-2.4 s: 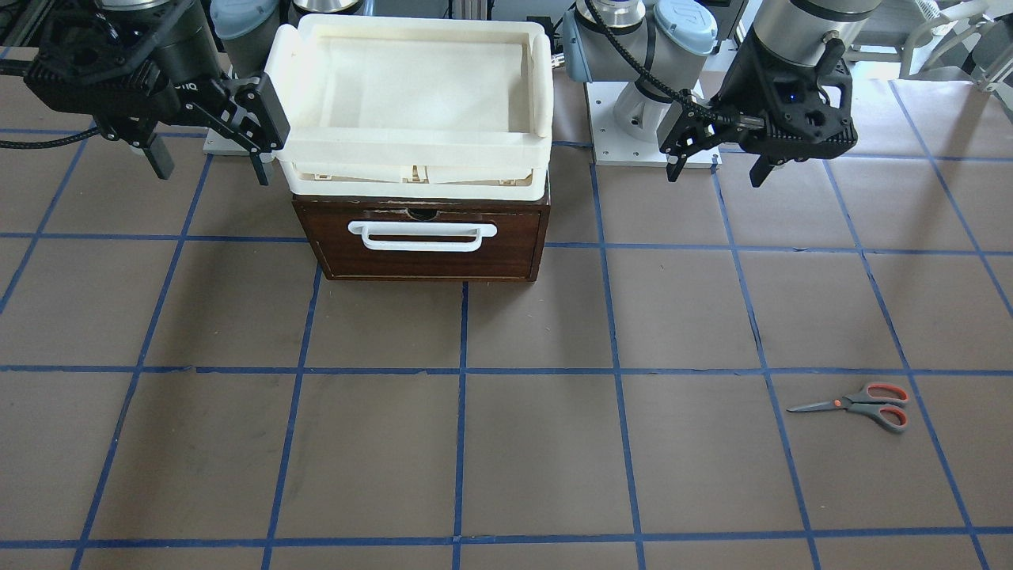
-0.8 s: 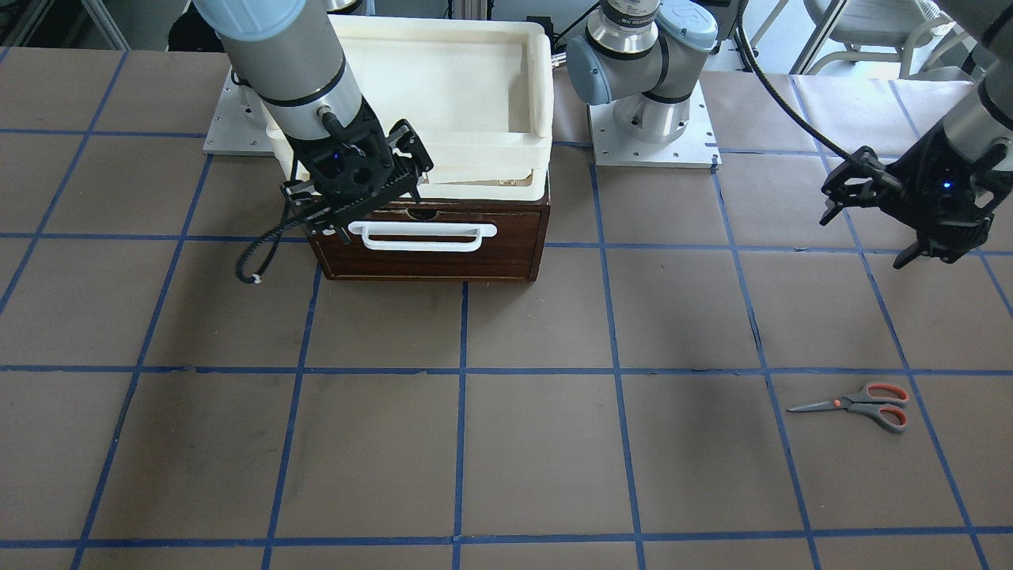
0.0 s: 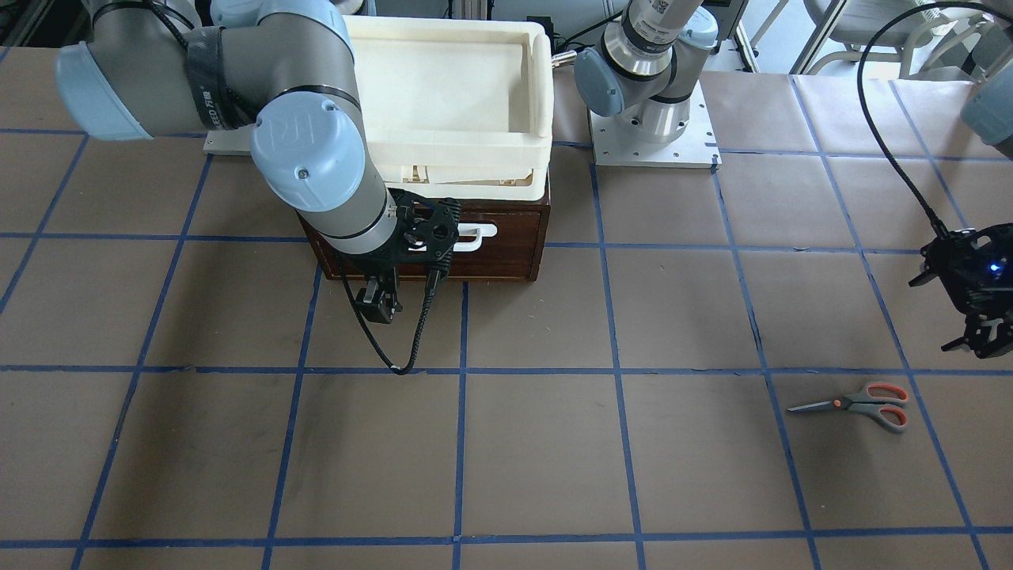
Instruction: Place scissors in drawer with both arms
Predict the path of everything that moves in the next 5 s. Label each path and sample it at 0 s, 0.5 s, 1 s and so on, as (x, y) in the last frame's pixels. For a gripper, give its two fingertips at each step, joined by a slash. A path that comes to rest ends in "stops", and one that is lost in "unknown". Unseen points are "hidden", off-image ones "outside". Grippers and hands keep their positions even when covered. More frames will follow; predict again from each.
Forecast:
scissors with orange and grey handles: (858, 407) (858, 407) (858, 407) (858, 407) (858, 407) (858, 407) (858, 404) (858, 401) (862, 398) (871, 395) (873, 376)
wooden drawer with white handle: (423, 207) (423, 207) (423, 208) (422, 212) (422, 217) (421, 222) (420, 236) (418, 251) (417, 262) (416, 271) (416, 271)
robot's left gripper: (943, 344)/(911, 286) (918, 382)/(900, 325) (892, 406)/(879, 355) (876, 420)/(863, 371) (869, 425)/(856, 375) (859, 421)/(848, 372) (857, 421)/(846, 376) (852, 410)/(847, 389) (854, 409)/(850, 390) (871, 409)/(866, 390) (884, 408)/(879, 388)
robot's right gripper: (408, 237)/(394, 299) (410, 239)/(413, 300) (419, 233)/(425, 293) (414, 228)/(418, 288) (415, 240)/(417, 299) (410, 268)/(409, 327) (403, 292)/(400, 352) (390, 310)/(387, 372) (388, 329)/(385, 392) (388, 342)/(385, 407) (384, 359)/(381, 425)

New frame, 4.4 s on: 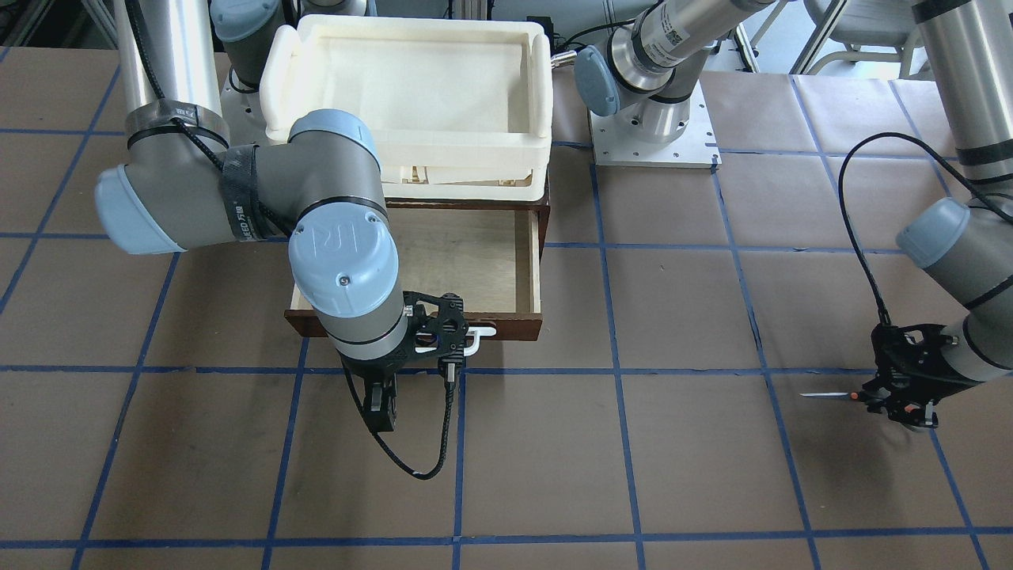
scissors with orange and grey handles: (871, 397) (872, 378) (874, 359) (864, 321) (844, 269) (843, 270) (839, 272) (835, 274) (833, 274) (820, 275) (722, 280)
robot's left gripper: (868, 409)/(864, 390) (885, 409)/(880, 390) (884, 385)/(879, 363) (851, 324)/(847, 300) (842, 282)/(838, 259) (840, 286)/(836, 263) (838, 287)/(835, 264) (834, 286)/(830, 263) (834, 287)/(831, 264) (825, 287)/(821, 264) (723, 291)/(720, 268)
robot's right gripper: (388, 341)/(385, 405) (385, 357)/(381, 423) (381, 355)/(376, 422) (382, 342)/(379, 408) (382, 347)/(381, 412) (374, 351)/(371, 417) (376, 339)/(373, 405) (378, 342)/(376, 408) (379, 367)/(376, 434) (364, 368)/(355, 439) (266, 257)/(219, 328)

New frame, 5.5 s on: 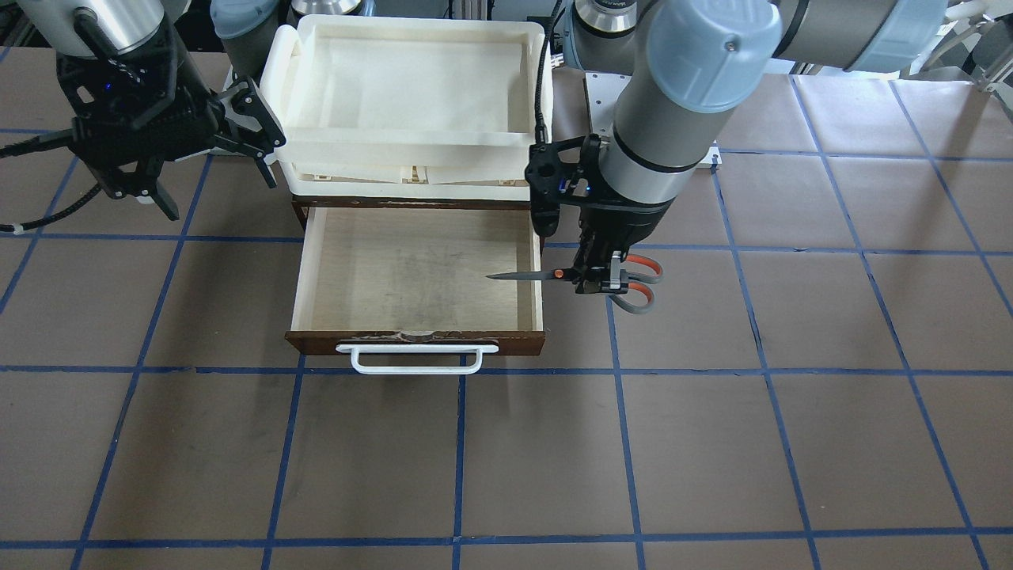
scissors with orange and grey handles: (582, 279) (523, 283) (463, 287) (448, 286) stops
robot's left gripper: (586, 288)/(584, 265) (507, 290)/(504, 268) (452, 299)/(452, 278) (443, 291)/(444, 270) (445, 287)/(445, 267) (444, 286)/(442, 266) (441, 286)/(439, 267) (438, 288)/(437, 266) (437, 290)/(435, 252) (493, 280)/(482, 235) (625, 251)/(576, 197)
robot's right gripper: (270, 185)/(181, 215) (276, 180)/(186, 190) (289, 181)/(200, 187) (293, 181)/(206, 187) stops

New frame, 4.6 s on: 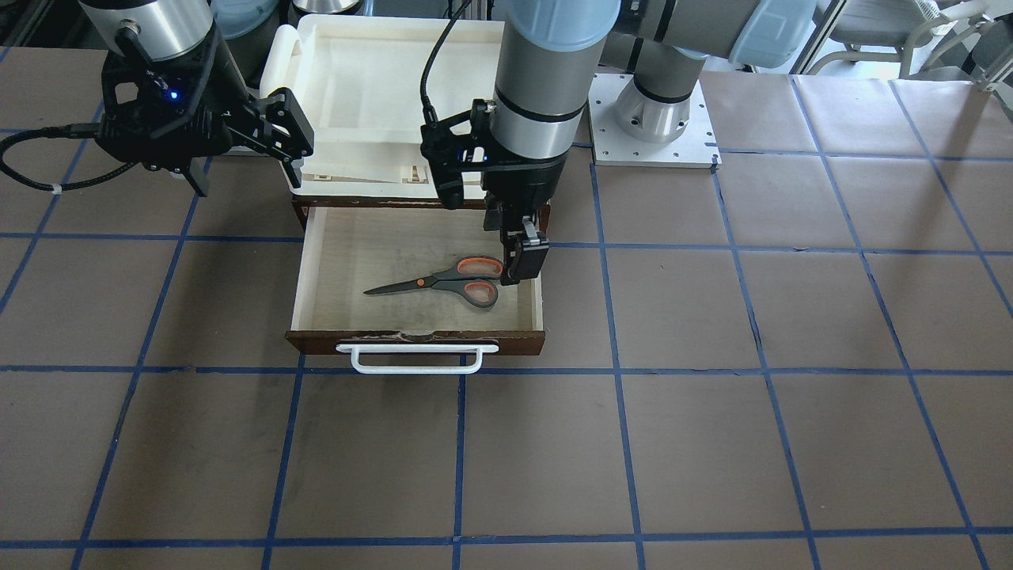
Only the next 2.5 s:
robot's left gripper: (510, 279)/(494, 230) (644, 244)/(589, 191) (731, 200)/(650, 175) (746, 178)/(668, 176) (740, 184)/(664, 184) (742, 187)/(667, 186)

